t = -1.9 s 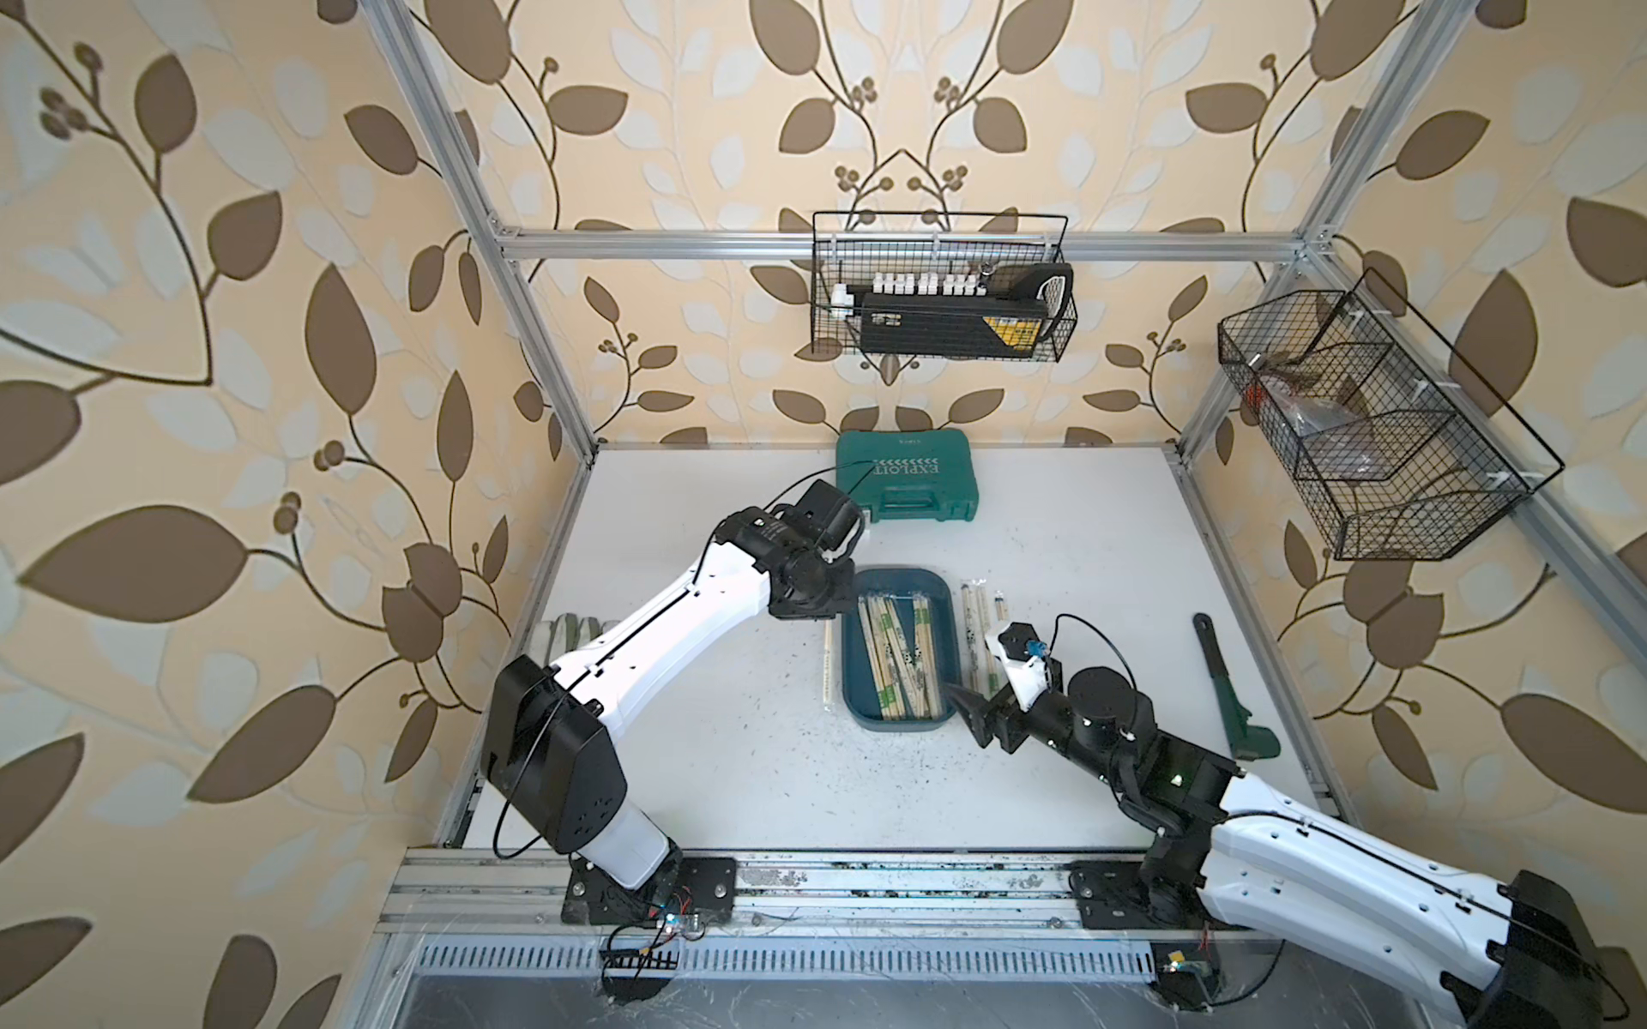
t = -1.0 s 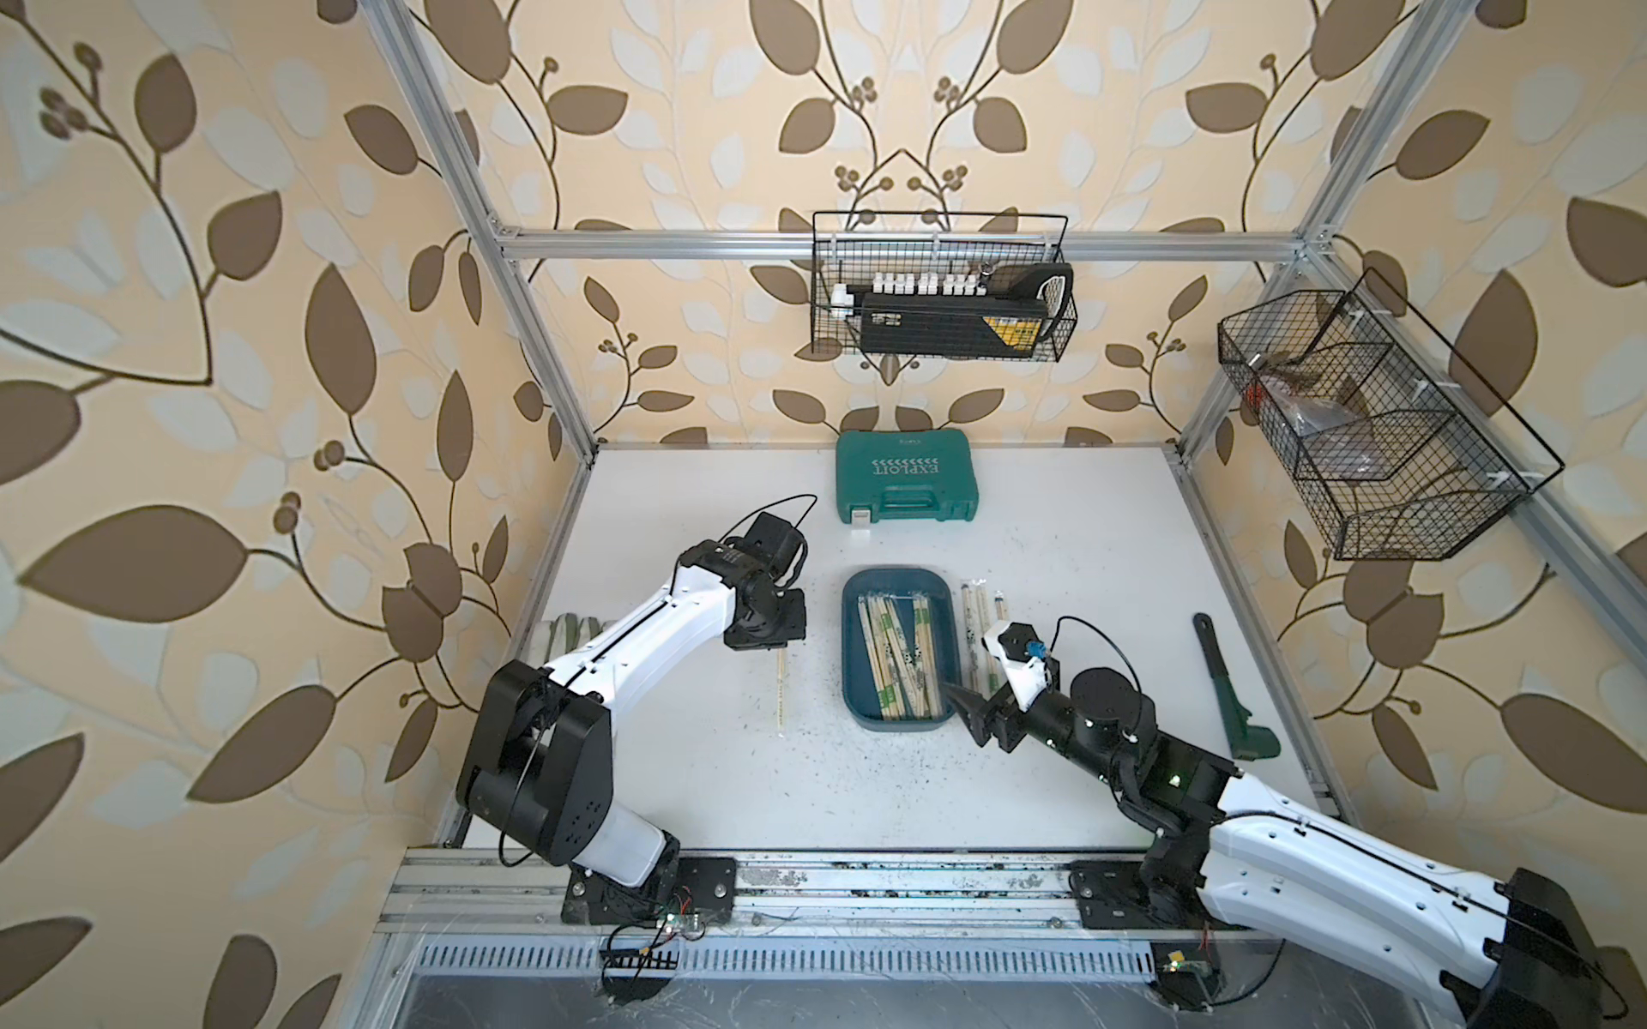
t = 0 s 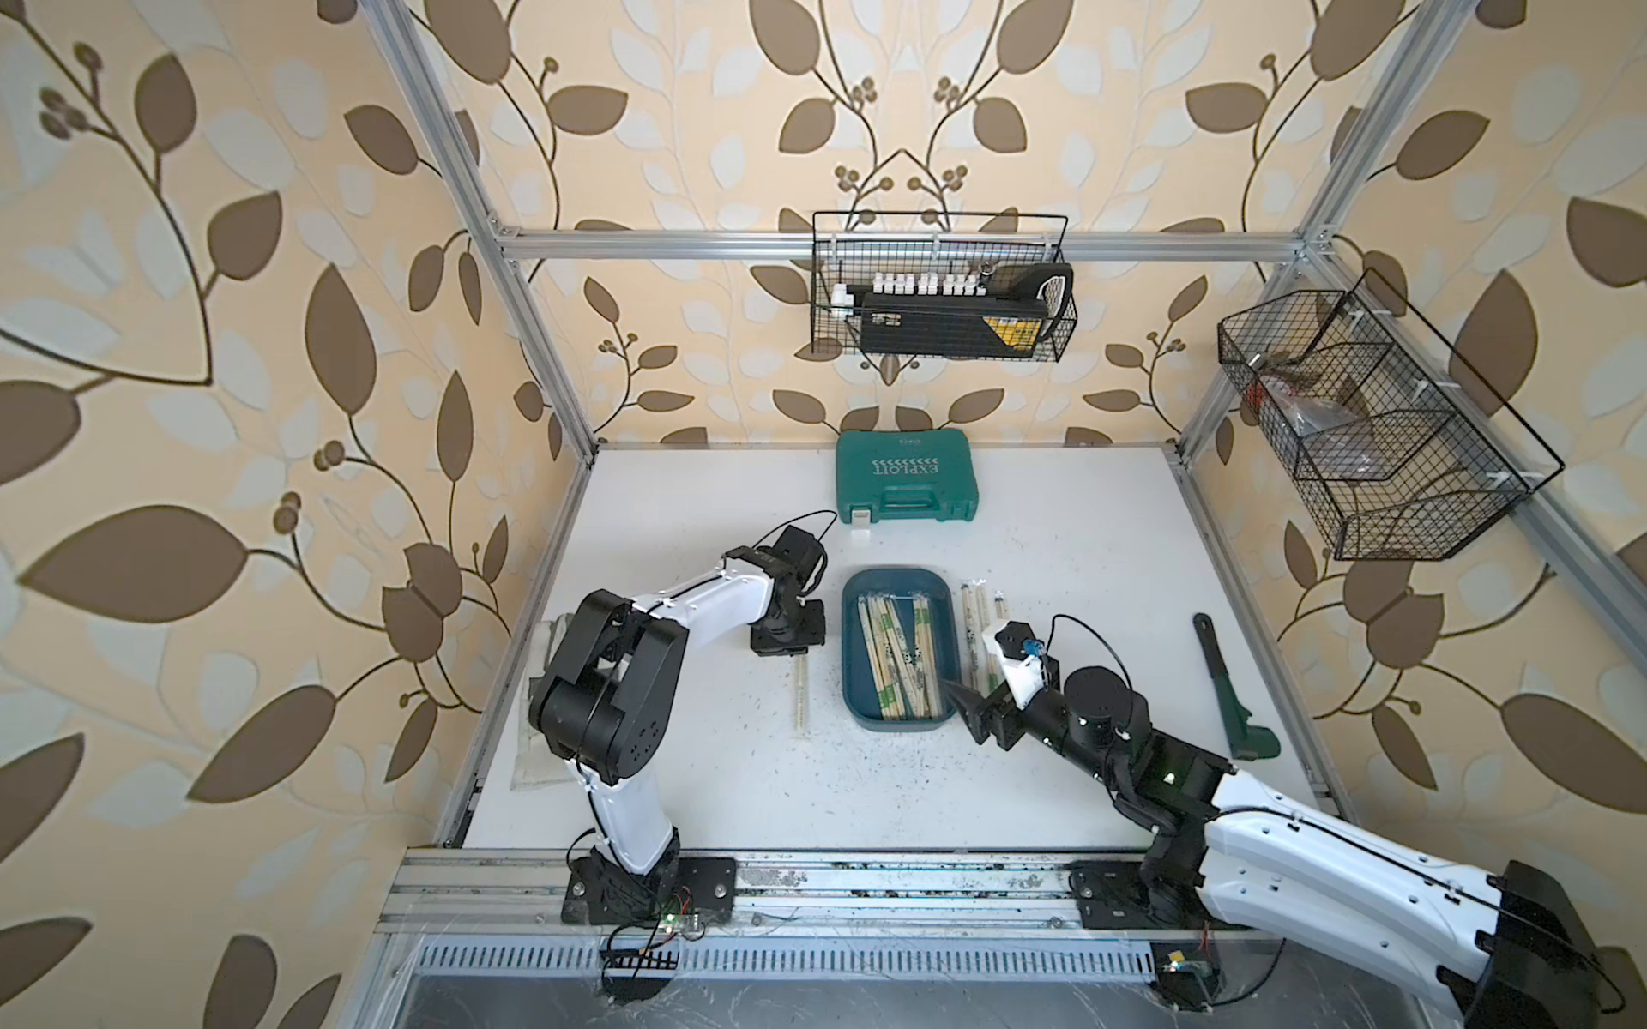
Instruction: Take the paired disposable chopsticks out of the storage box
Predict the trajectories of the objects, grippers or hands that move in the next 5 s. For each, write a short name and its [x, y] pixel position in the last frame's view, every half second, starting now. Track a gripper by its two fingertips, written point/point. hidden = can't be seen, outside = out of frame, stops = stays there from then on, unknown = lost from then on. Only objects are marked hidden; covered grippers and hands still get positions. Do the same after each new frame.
robot's left gripper: [803, 648]/[804, 648] [806, 649]/[811, 649] [804, 650]/[814, 648] [804, 627]/[823, 624] [875, 599]/[896, 598] [889, 635]/[904, 635] [897, 638]/[910, 638] [895, 642]/[912, 642] [893, 648]/[909, 648] [898, 646]/[903, 646] [892, 645]/[895, 645]
robot's right gripper: [942, 684]/[984, 644] [941, 686]/[983, 646] [941, 686]/[983, 646] [948, 678]/[993, 641] [1009, 640]/[1065, 626] stops

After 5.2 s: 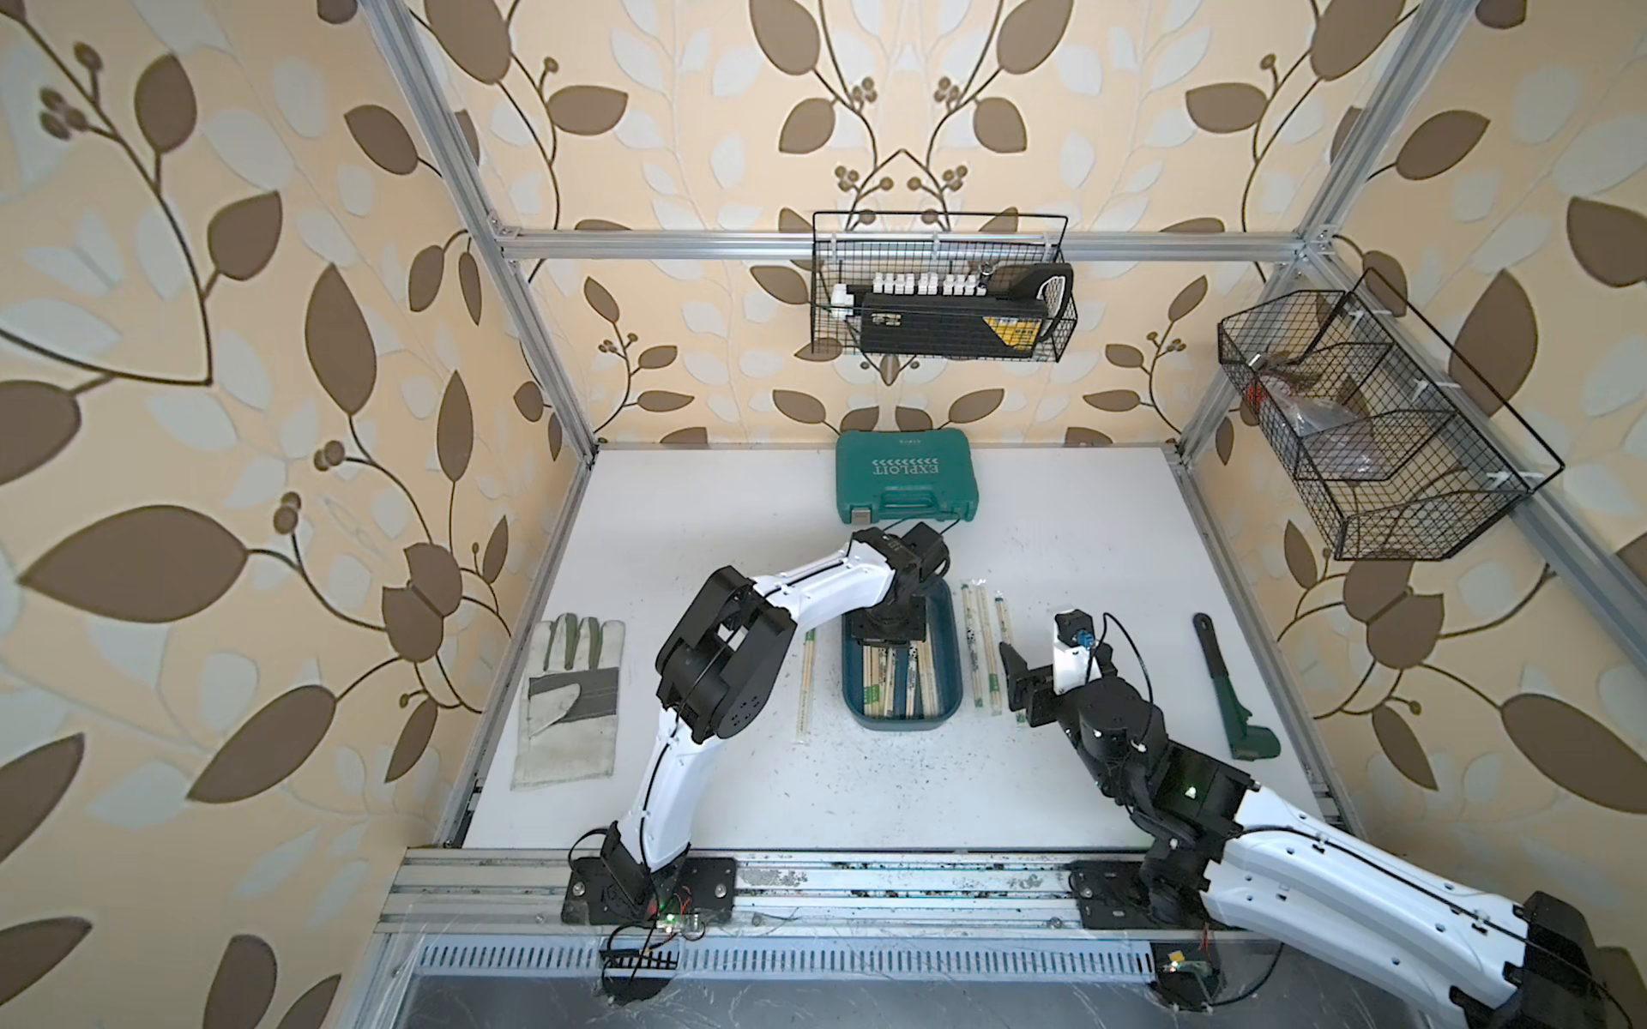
wrapped chopstick pair with green label: [895, 656] [895, 656] [895, 656] [895, 656] [892, 651] [876, 644] [787, 652] [777, 660] [782, 667] stops
robot's left gripper: [891, 645]/[896, 645] [890, 645]/[899, 645] [891, 645]/[900, 645] [894, 645]/[896, 646] [895, 633]/[897, 633] [880, 612]/[883, 612] [780, 625]/[782, 625] [775, 643]/[776, 643] [784, 647]/[786, 647] stops
robot's right gripper: [1002, 646]/[1059, 632] [1001, 647]/[1058, 632] [1001, 647]/[1058, 632] [1001, 648]/[1058, 632] [1001, 647]/[1058, 632] [1000, 648]/[1057, 632] [949, 683]/[993, 644] stops

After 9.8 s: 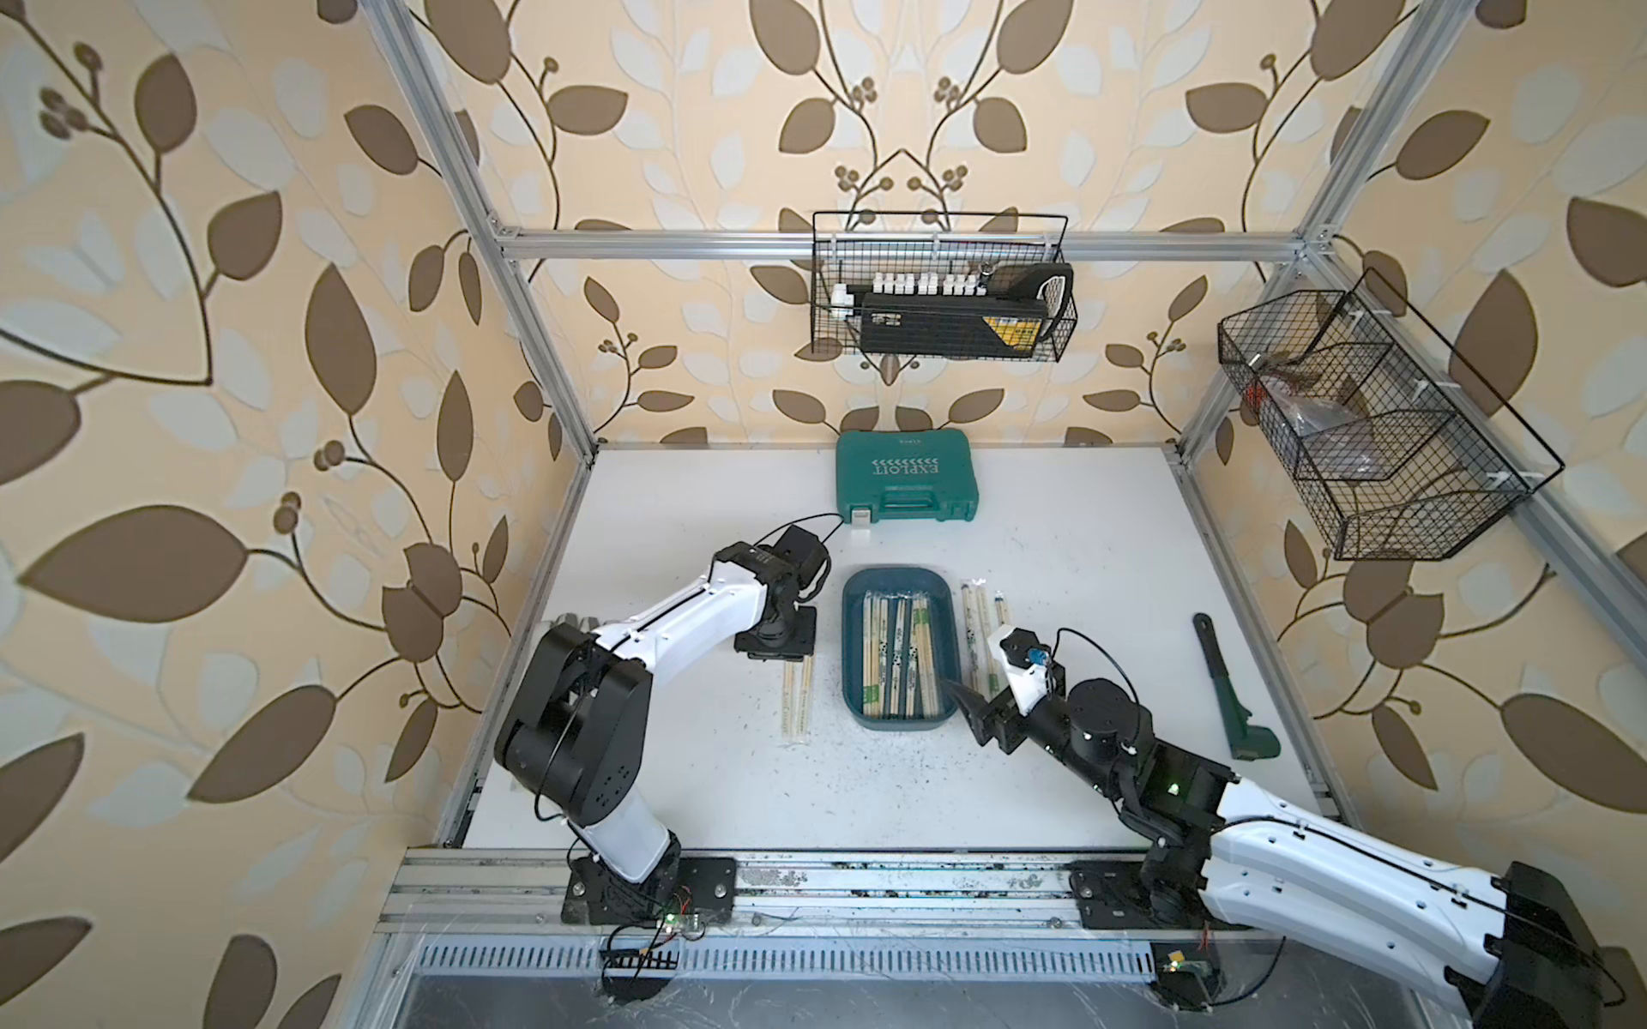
chopstick pair in printed clear wrapper: [901, 656] [901, 656] [901, 656] [901, 656] [901, 656] [898, 652] [893, 644] [856, 633] [756, 666] [757, 681] [757, 682]
robot's left gripper: [774, 651]/[795, 653] [873, 609]/[898, 611] [888, 636]/[909, 639] [892, 643]/[910, 645] [898, 642]/[907, 644] [903, 640]/[905, 641] [904, 629]/[905, 629] [854, 598]/[855, 598] [752, 648]/[753, 648] [756, 658]/[757, 658] [742, 655]/[771, 652]
robot's right gripper: [947, 683]/[992, 645] [1012, 645]/[1068, 634] [1004, 648]/[1059, 634] [1004, 646]/[1059, 632] [1003, 647]/[1059, 632] [1003, 647]/[1058, 633] [1002, 647]/[1058, 632] [1000, 648]/[1057, 632] [986, 657]/[1041, 636] stops

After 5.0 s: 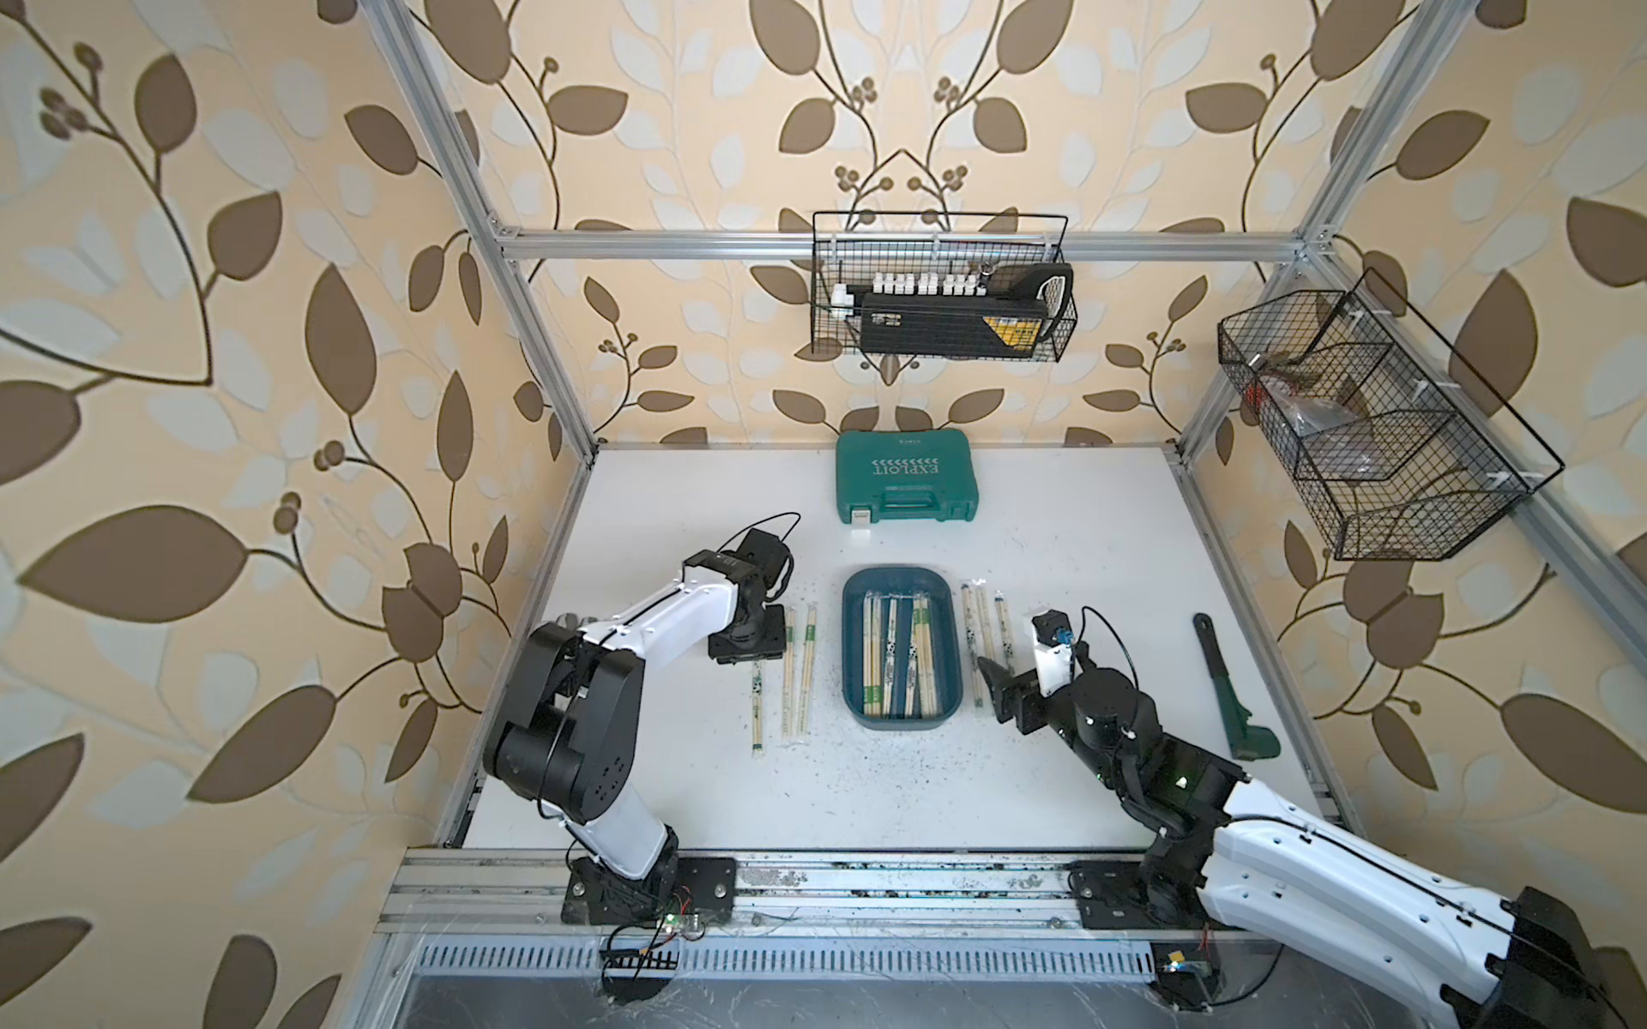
robot's left gripper: [742, 655]/[771, 652] [746, 668]/[768, 665] [754, 673]/[767, 671] [757, 670]/[766, 669] [761, 669]/[768, 669] [767, 663]/[774, 663] [765, 659]/[780, 659] [773, 634]/[798, 633] [733, 643]/[761, 640] [739, 664]/[784, 666] [752, 668]/[796, 672]
robot's right gripper: [980, 661]/[1034, 637] [980, 661]/[1034, 637] [980, 662]/[1033, 639] [979, 663]/[1032, 639] [979, 663]/[1032, 639] [979, 663]/[1032, 639] [979, 662]/[1032, 639] [975, 655]/[1038, 631] [927, 616]/[970, 603] [882, 636]/[909, 628] [883, 645]/[904, 641]

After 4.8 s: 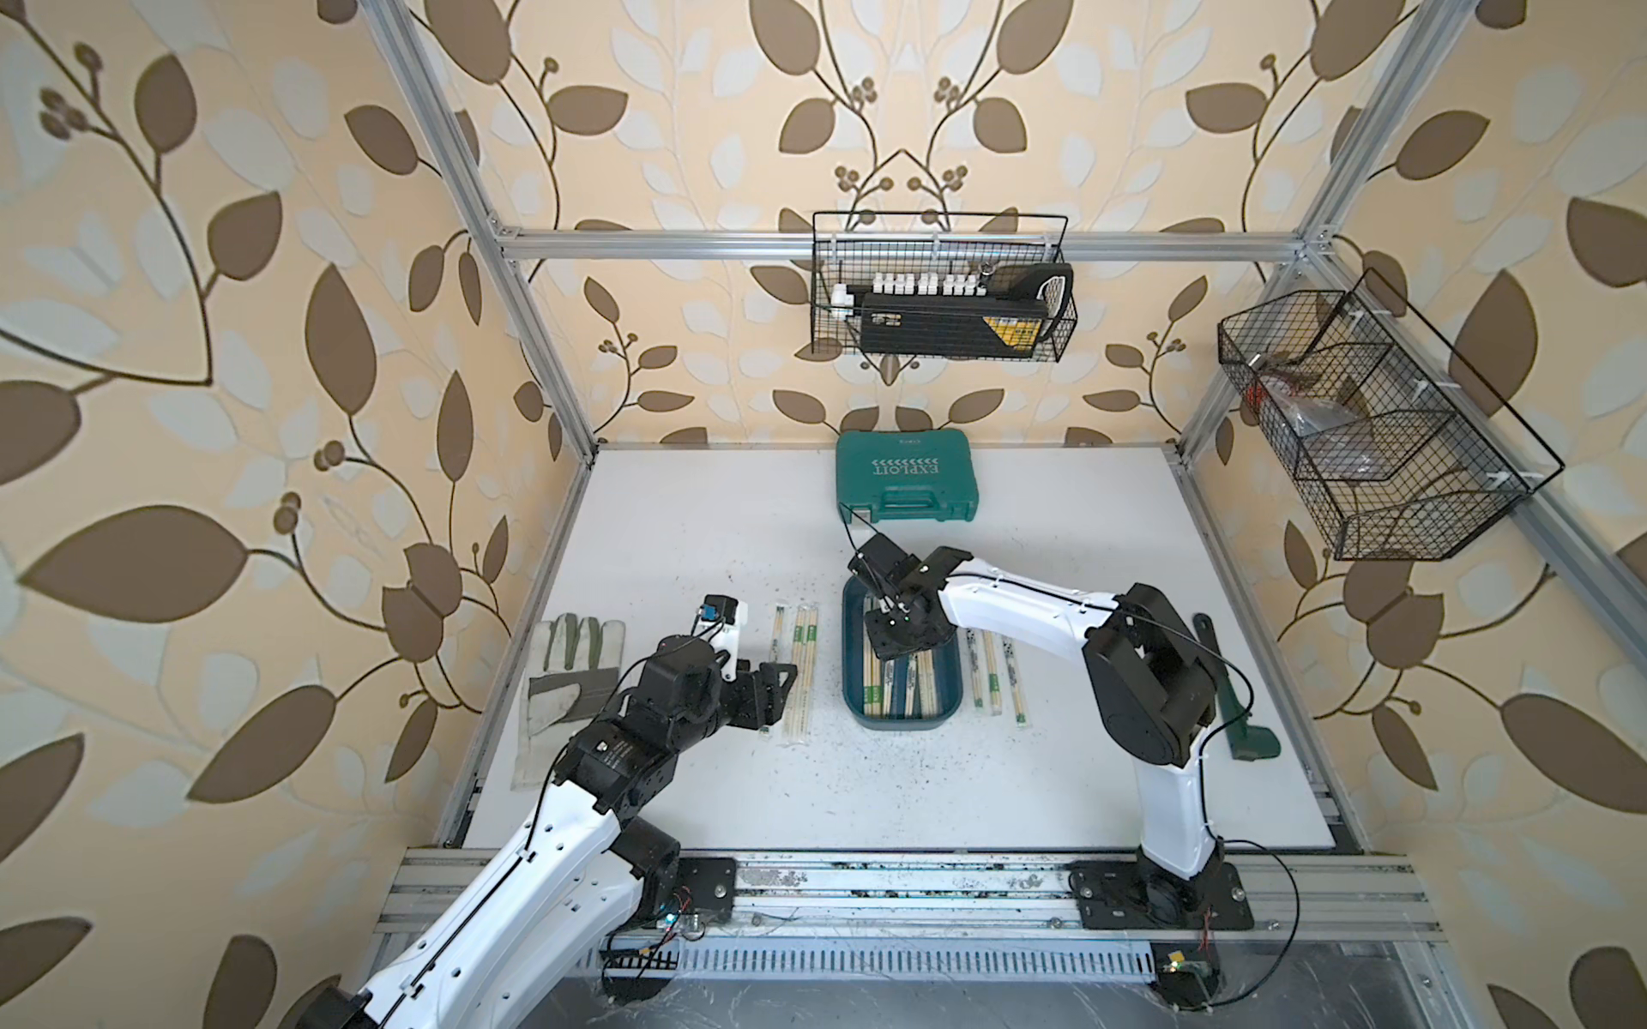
chopstick pair in clear wrapper: [890, 656] [892, 656] [894, 655] [900, 649] [911, 629] [1000, 622] [1064, 640] [1068, 652] [1059, 655] [1048, 657] [1041, 658]
robot's left gripper: [750, 666]/[794, 670] [755, 666]/[799, 672] [757, 666]/[801, 671] [757, 666]/[801, 672] [757, 661]/[801, 667] [812, 642]/[859, 659] stops
robot's right gripper: [882, 647]/[904, 641] [885, 651]/[904, 647] [886, 647]/[896, 646] [889, 643]/[896, 642] [891, 622]/[898, 621] [973, 571]/[981, 571] [1034, 632]/[1043, 632] [1054, 641]/[1079, 645] [1051, 644]/[1063, 646] [1030, 643]/[1040, 644] [1025, 645]/[1034, 646]

